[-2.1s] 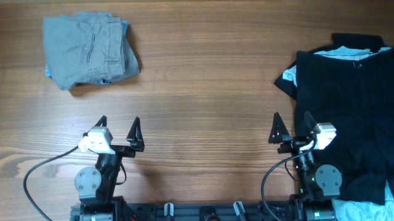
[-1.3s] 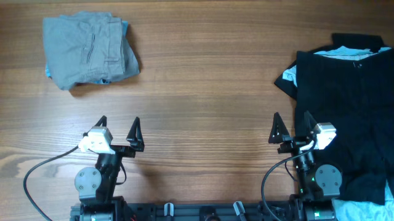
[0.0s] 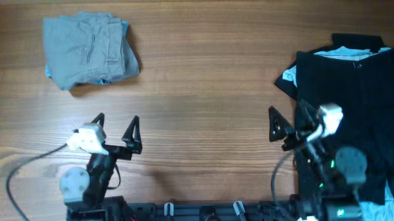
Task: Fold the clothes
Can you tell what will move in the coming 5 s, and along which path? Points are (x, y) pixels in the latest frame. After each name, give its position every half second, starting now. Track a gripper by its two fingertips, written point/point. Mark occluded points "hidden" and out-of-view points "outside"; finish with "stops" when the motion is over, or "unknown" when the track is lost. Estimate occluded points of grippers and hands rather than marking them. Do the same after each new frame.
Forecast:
black shorts: (352, 126) (352, 126) (352, 126) (352, 126) (355, 125) (342, 109) (292, 98) (236, 103) (234, 103) (215, 98) (188, 90)
robot's left gripper: (105, 113)/(136, 117) (100, 96)/(130, 88) (109, 90)/(137, 82) (111, 91)/(139, 83) (113, 93)/(140, 84) (117, 92)/(138, 86) (77, 81)/(110, 73) (115, 72)/(136, 70) (183, 65)/(202, 73) (184, 71)/(184, 71) (133, 65)/(146, 60)
robot's right gripper: (271, 110)/(301, 104) (260, 80)/(288, 85) (300, 51)/(317, 60) (299, 69)/(309, 73) (316, 69)/(316, 69) (374, 46)/(374, 46) (174, 74)/(183, 68) (221, 55)/(252, 53) (260, 57)/(291, 65) (257, 60)/(286, 69) (252, 73)/(275, 82)

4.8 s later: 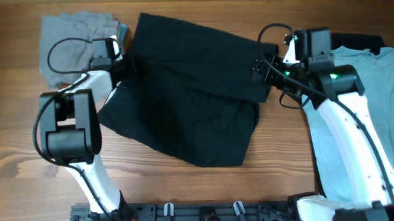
black shorts: (188, 90) (188, 90) (188, 90) (188, 90) (188, 90) (199, 85) (206, 80) stops
robot's left gripper: (130, 64)/(134, 63) (142, 75)/(160, 68) (117, 73)/(145, 70) (113, 92)/(142, 86) (107, 103)/(138, 97) (107, 100)/(137, 94) (108, 102)/(135, 95) (138, 69)/(151, 68) (143, 72)/(155, 71) (149, 73)/(149, 73) (136, 69)/(144, 67)
robot's right gripper: (252, 69)/(280, 80) (269, 71)/(270, 72) (278, 60)/(278, 60) (276, 65)/(287, 73) (258, 107)/(273, 113) (276, 82)/(276, 82) (277, 80)/(290, 86) (267, 97)/(283, 103) (279, 88)/(297, 97) (279, 95)/(297, 104) (287, 100)/(304, 111)

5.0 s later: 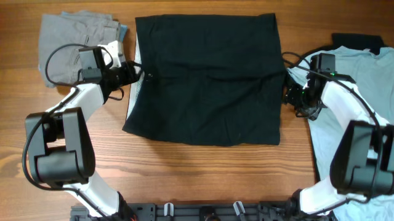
black shorts: (206, 80) (206, 80) (206, 80) (203, 80) (195, 81) (188, 83) (187, 83) (204, 83) (208, 82) stops
robot's left gripper: (136, 69)/(144, 67) (134, 76)/(148, 72) (146, 75)/(156, 74) (151, 70)/(151, 70) (127, 71)/(127, 71) (111, 82)/(127, 76) (106, 78)/(130, 70) (114, 91)/(139, 83) (122, 135)/(144, 125) (135, 137)/(139, 135) (136, 141)/(136, 141)
robot's right gripper: (287, 100)/(304, 111) (291, 107)/(297, 110) (289, 106)/(297, 110) (287, 106)/(297, 110) (287, 105)/(297, 110) (284, 107)/(296, 112) (264, 85)/(277, 90) (278, 83)/(278, 83) (277, 95)/(292, 102) (270, 137)/(285, 149) (270, 136)/(284, 148)

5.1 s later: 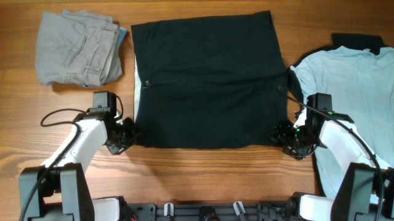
black shorts: (209, 82) (205, 83) (205, 83) (206, 82) (206, 95) (205, 93) (202, 87) (199, 87) (207, 96) (210, 97) (206, 93)
robot's left gripper: (136, 141)/(136, 141) (128, 133)/(128, 133) (127, 133)/(127, 133) (126, 135)/(126, 135) (104, 131)/(104, 131) (108, 93)/(108, 93) (91, 88)/(113, 72) (123, 120)/(136, 113) (117, 129)/(139, 119) (134, 100)/(150, 94) (151, 109)/(152, 108)
robot's right gripper: (270, 137)/(284, 148) (275, 147)/(279, 151) (268, 139)/(275, 149) (284, 139)/(284, 139) (311, 104)/(311, 104) (286, 53)/(286, 53) (269, 48)/(284, 57) (271, 102)/(282, 108) (286, 108)/(305, 120) (271, 92)/(278, 95) (266, 114)/(271, 118)

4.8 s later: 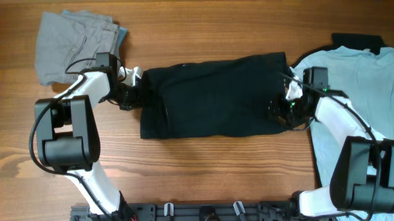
black shorts: (215, 98) (192, 85) (205, 84) (227, 84) (236, 85) (237, 85) (236, 78) (234, 72) (236, 70) (241, 69) (232, 81)
robot's left gripper: (153, 102)/(154, 101) (132, 76)/(132, 76) (222, 66)/(222, 66) (253, 77)/(270, 76) (204, 80)/(205, 80) (202, 104)/(207, 104) (199, 108)/(199, 108) (175, 68)/(185, 62) (207, 94)/(227, 79) (226, 80)/(228, 78) (210, 93)/(213, 89)
robot's right gripper: (264, 110)/(271, 114) (260, 113)/(265, 117) (261, 113)/(268, 118) (262, 113)/(270, 118) (279, 94)/(283, 95) (252, 118)/(253, 119) (259, 93)/(262, 94) (262, 88)/(263, 89) (261, 88)/(263, 88) (261, 90)/(262, 90) (259, 83)/(261, 84)

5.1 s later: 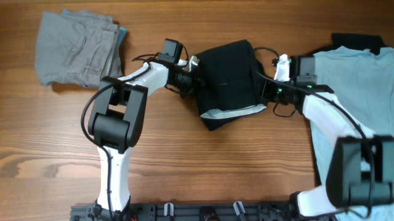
black shorts: (230, 83) (234, 83) (201, 77) (159, 58) (118, 40) (77, 21) (76, 31) stops
robot's left gripper: (210, 92)/(217, 86) (223, 91)/(225, 90) (187, 78)/(188, 78) (74, 11)/(75, 10) outside (70, 12)/(71, 11) (84, 40)/(86, 22) (59, 54)/(73, 31) (92, 56)/(104, 50) (83, 63)/(120, 61) (74, 72)/(114, 71)
robot's right gripper: (257, 88)/(259, 88) (253, 93)/(254, 94) (262, 91)/(266, 91) (264, 88)/(268, 89) (263, 93)/(267, 94) (263, 98)/(267, 100) (263, 98)/(267, 100) (263, 99)/(267, 100) (264, 100)/(266, 101) (279, 92)/(314, 83) (278, 99)/(314, 89)

